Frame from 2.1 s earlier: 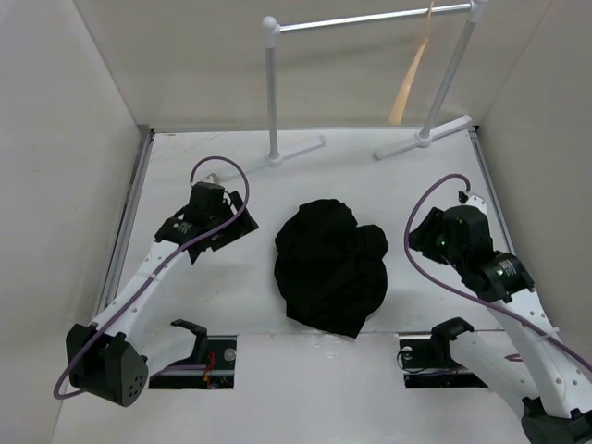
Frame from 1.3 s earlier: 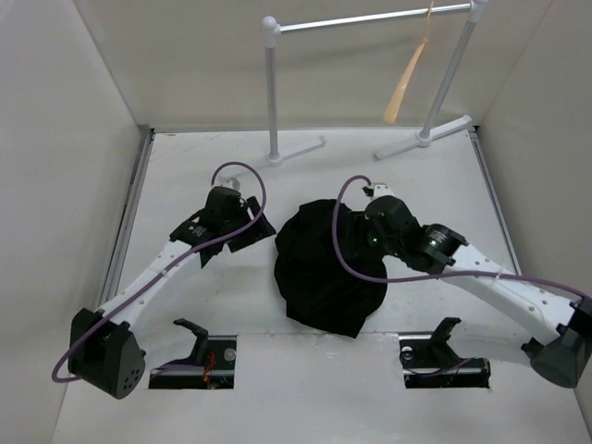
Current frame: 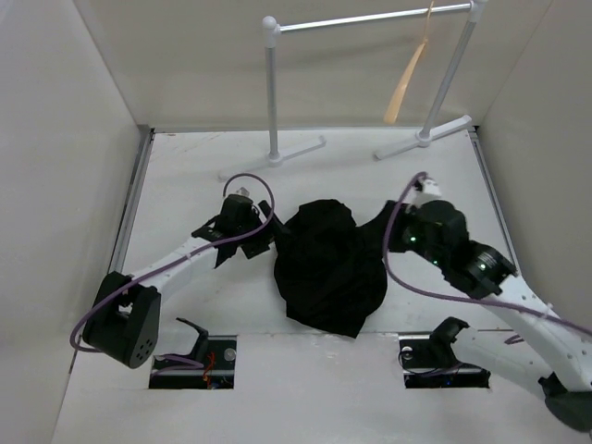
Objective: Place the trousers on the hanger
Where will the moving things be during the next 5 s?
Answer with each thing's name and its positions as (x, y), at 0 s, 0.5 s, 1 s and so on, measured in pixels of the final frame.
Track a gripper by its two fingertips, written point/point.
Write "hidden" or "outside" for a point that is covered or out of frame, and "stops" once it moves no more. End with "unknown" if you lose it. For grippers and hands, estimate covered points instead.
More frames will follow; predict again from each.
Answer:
black trousers: (331, 265) (330, 267) (330, 267) (330, 267) (346, 263) (369, 261) (368, 272) (276, 214) (269, 220) (279, 244) (279, 244)
robot's left gripper: (269, 246)/(289, 232) (259, 260)/(278, 245) (262, 266)/(282, 252) (258, 261)/(277, 246) (258, 264)/(277, 249) (294, 251)/(317, 239) (347, 267)/(350, 266) (218, 171)/(220, 168) (229, 235)/(250, 219) (218, 227)/(228, 219) (192, 267)/(206, 246)
robot's right gripper: (359, 228)/(376, 229) (311, 254)/(327, 248) (374, 214)/(375, 214) (302, 257)/(328, 247) (370, 219)/(370, 219) (436, 240)/(436, 240) (392, 234)/(392, 234) (337, 188)/(337, 188) (401, 220)/(411, 227) (377, 262)/(387, 266) (368, 288)/(387, 297)

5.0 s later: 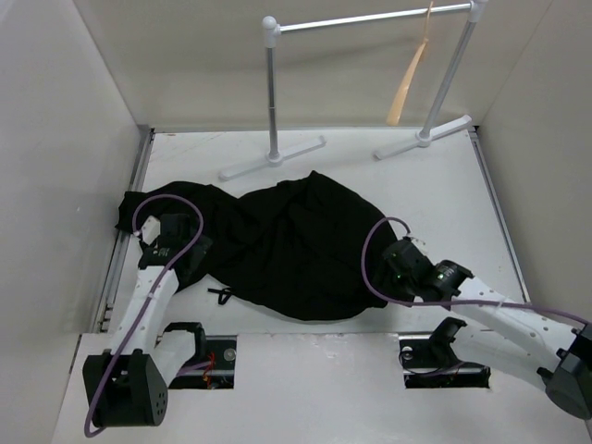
black trousers: (279, 244) (284, 241) (290, 236) (288, 237) (277, 231) (279, 229) (295, 229) (301, 244) stops
robot's left gripper: (192, 267)/(206, 246) (199, 264)/(200, 261) (166, 203)/(166, 200) (154, 169)/(155, 167) (171, 186)/(186, 168) (176, 259)/(188, 240) (187, 250)/(189, 248) (176, 283)/(191, 261) (153, 257)/(162, 237) (143, 267)/(148, 250) (155, 262)/(156, 260)
robot's right gripper: (368, 288)/(387, 297) (370, 294)/(373, 294) (389, 276)/(389, 276) (410, 274)/(410, 274) (414, 265)/(414, 265) (418, 264)/(418, 264) (444, 250)/(444, 250) (440, 234)/(458, 250) (380, 259)/(384, 259) (362, 276)/(375, 277) (358, 278)/(371, 278)

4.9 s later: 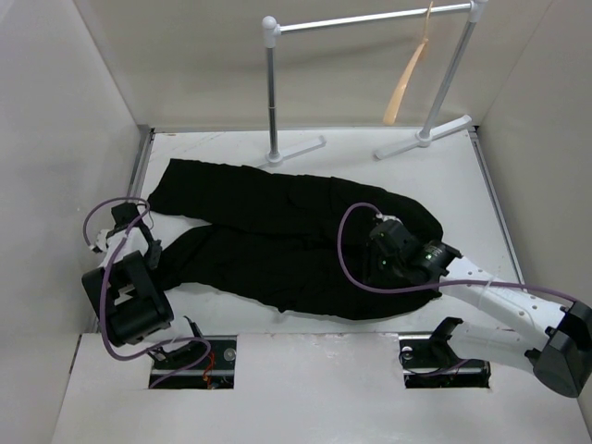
black trousers: (300, 245) (295, 243) (292, 243) (290, 243) (290, 243) (290, 243) (290, 241) (290, 235) (290, 235) (293, 236) (316, 243)
robot's left gripper: (155, 264)/(156, 262) (136, 221)/(137, 217) (144, 206)/(151, 191) (217, 256)/(223, 249) (204, 277)/(210, 269) (239, 262)/(250, 254) (267, 288)/(279, 284) (267, 291)/(285, 286) (277, 262)/(291, 255) (258, 252)/(271, 243) (218, 230)/(229, 217)
robot's right gripper: (358, 278)/(371, 278) (361, 273)/(377, 274) (391, 268)/(391, 268) (407, 278)/(419, 287) (411, 253)/(429, 269) (437, 223)/(451, 239) (446, 205)/(446, 205) (452, 194)/(468, 212) (430, 266)/(440, 278) (440, 263)/(440, 263) (473, 255)/(479, 276)

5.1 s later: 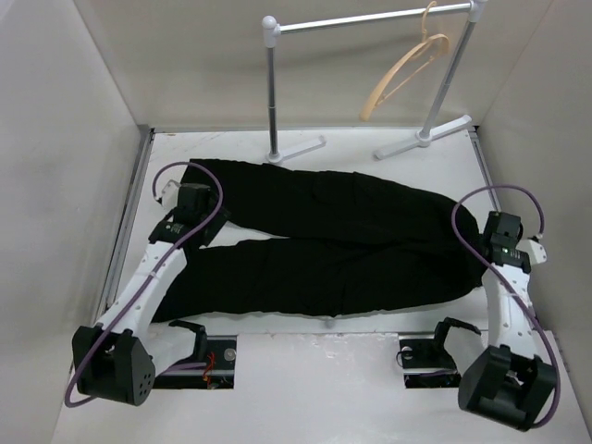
black trousers: (318, 243) (318, 243) (318, 243) (318, 243) (319, 239) (322, 238) (323, 237) (318, 234) (309, 232) stops
robot's left gripper: (216, 228)/(226, 215) (189, 268)/(191, 262) (191, 312)/(194, 295) (195, 321)/(196, 314) (186, 279)/(186, 276) (199, 270)/(200, 268) (192, 269)/(194, 266) (168, 218)/(169, 216) (172, 215)/(173, 213) (175, 243)/(176, 241) (182, 246)/(183, 244)
robot's right gripper: (471, 251)/(478, 273) (417, 254)/(418, 255) (383, 264)/(392, 268) (384, 255)/(398, 261) (433, 259)/(437, 263) (440, 280)/(448, 290) (432, 288)/(433, 289) (451, 240)/(451, 240) (409, 273)/(421, 283) (411, 292)/(420, 301) (406, 302)/(409, 304)

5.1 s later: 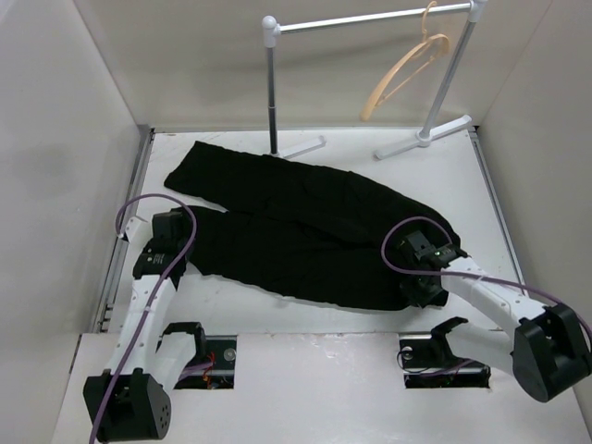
black trousers: (307, 232) (309, 224) (314, 197) (317, 192) (315, 192) (314, 193) (308, 193) (304, 193) (304, 193) (304, 202) (303, 215)
robot's left gripper: (182, 248)/(183, 245) (169, 221)/(170, 219) (174, 148)/(176, 146) (187, 155)/(202, 145) (160, 180)/(169, 165) (182, 171)/(185, 166) (163, 169)/(164, 167) (147, 179)/(152, 170) (167, 205)/(176, 185) (178, 195)/(178, 193) (162, 236)/(163, 233)
robot's right gripper: (408, 302)/(408, 302) (430, 268)/(430, 268) (439, 202)/(439, 202) (426, 172)/(439, 183) (426, 207)/(426, 207) (399, 230)/(410, 239) (409, 229)/(423, 244) (424, 223)/(439, 243) (426, 228)/(436, 243) (438, 231)/(438, 232) (448, 234)/(448, 235)

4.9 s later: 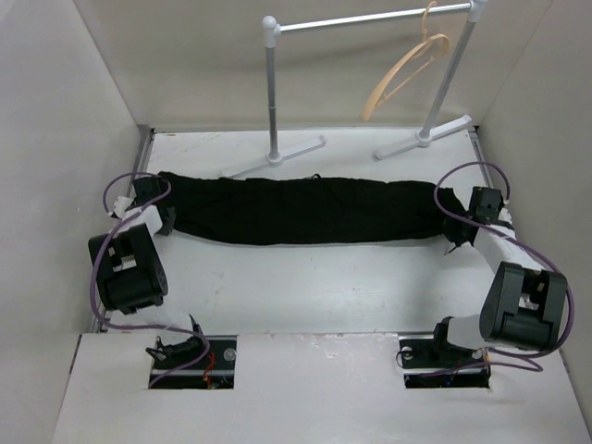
black trousers: (304, 211) (300, 229) (297, 234) (309, 234) (357, 236) (349, 231) (295, 235) (287, 239) (288, 239) (276, 240) (272, 241)
robot's left gripper: (168, 227)/(169, 224) (154, 261)/(160, 239) (192, 242)/(206, 223) (202, 244)/(217, 226) (234, 225)/(252, 211) (211, 215)/(229, 197) (174, 228)/(188, 206) (172, 228)/(185, 207) (234, 214)/(245, 208) (218, 228)/(225, 224) (232, 205)/(249, 196)
robot's right gripper: (445, 229)/(445, 230) (446, 235)/(455, 255) (451, 236)/(461, 261) (451, 244)/(452, 247) (511, 196)/(512, 199) (432, 158)/(434, 160) (270, 179)/(277, 180) (255, 235)/(276, 233) (346, 263)/(363, 267) (363, 265)/(365, 266) (356, 256)/(365, 260)

